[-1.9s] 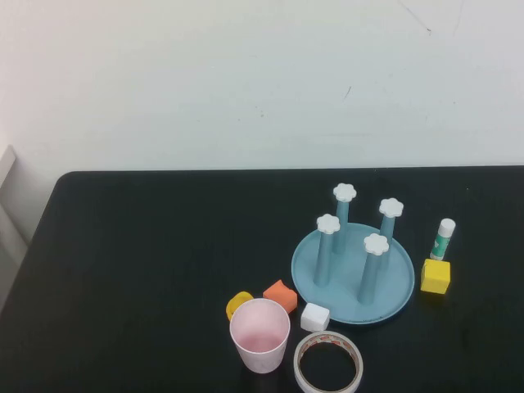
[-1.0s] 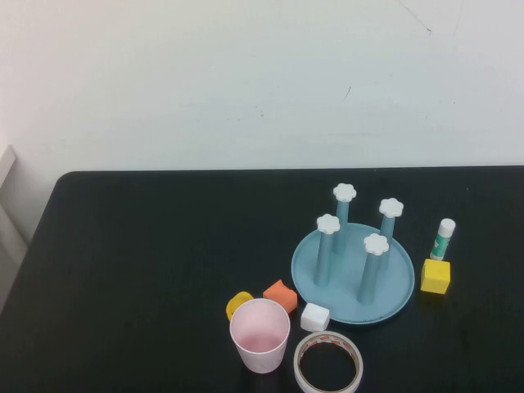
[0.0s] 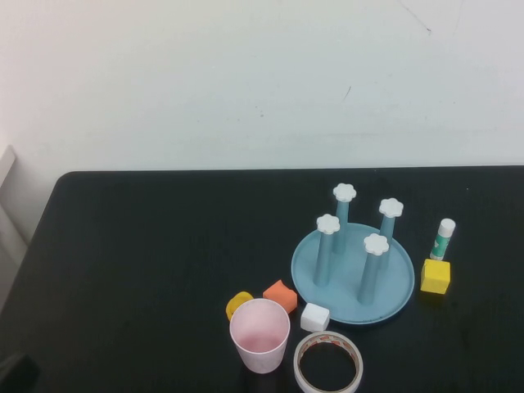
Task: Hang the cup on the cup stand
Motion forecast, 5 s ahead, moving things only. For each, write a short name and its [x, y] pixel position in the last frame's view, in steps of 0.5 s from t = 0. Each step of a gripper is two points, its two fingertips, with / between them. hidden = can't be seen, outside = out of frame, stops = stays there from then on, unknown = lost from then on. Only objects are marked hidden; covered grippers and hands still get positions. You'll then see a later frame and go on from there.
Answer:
pink plastic cup: [260, 336] [260, 336] [260, 336] [260, 336] [260, 336] [260, 327] [223, 287] [147, 250] [149, 192] [149, 178] [148, 177]
robot's left gripper: [18, 364]/[18, 364] [53, 304]/[53, 304] [175, 284]/[175, 284] [220, 286]/[256, 307] [238, 318]/[262, 328] [244, 325]/[245, 325] [201, 267]/[201, 268] [119, 228]/[120, 229] [112, 166]/[113, 167] [123, 165]/[124, 166] [118, 162]/[119, 162]
robot's right gripper: outside outside outside outside outside outside outside outside [479, 321]/[473, 327] [275, 177]/[300, 205] [148, 121]/[183, 158]

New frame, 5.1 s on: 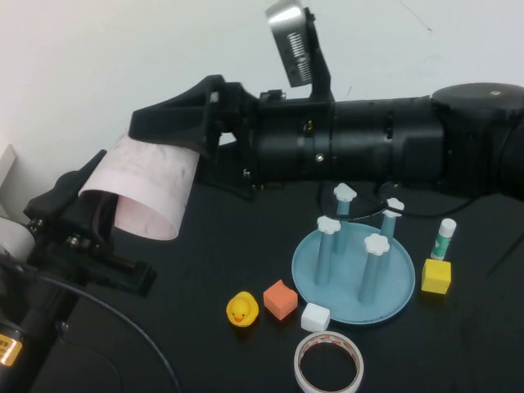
pink plastic cup: [146, 178] [149, 179] [167, 167] [223, 131] [305, 97] [341, 105] [338, 150] [341, 172] [344, 193] [346, 211] [347, 212]
robot's left gripper: [116, 161]/[117, 162] [123, 162]/[124, 163] [126, 163]/[135, 167] [91, 223]/[127, 247] [89, 341]/[89, 342] [87, 345]/[87, 345] [90, 353]/[90, 353] [90, 355]/[91, 355] [90, 370]/[90, 370] [70, 368]/[71, 368] [70, 368]/[71, 368]
robot's right gripper: [139, 126]/[176, 162] [128, 122]/[165, 158] [126, 127]/[160, 152] [216, 61]/[233, 76] [276, 99]/[291, 64] [305, 102]/[337, 79] [310, 147]/[338, 123] [311, 172]/[342, 149] [328, 103]/[347, 92] [362, 41]/[362, 41] [518, 158]/[518, 158]

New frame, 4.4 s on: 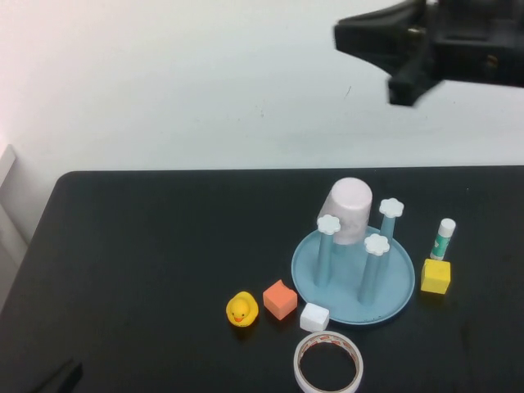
robot's left gripper: [70, 367]/[71, 367] [70, 368]/[71, 368] [70, 368]/[71, 368] [70, 368]/[71, 368] [70, 368]/[71, 368] [70, 368]/[71, 368] [70, 368]/[71, 368] [70, 368]/[71, 368] [70, 368]/[71, 368] [66, 375]/[66, 375] outside
robot's right gripper: [343, 37]/[343, 37] [487, 123]/[487, 123] outside outside outside outside outside outside stops

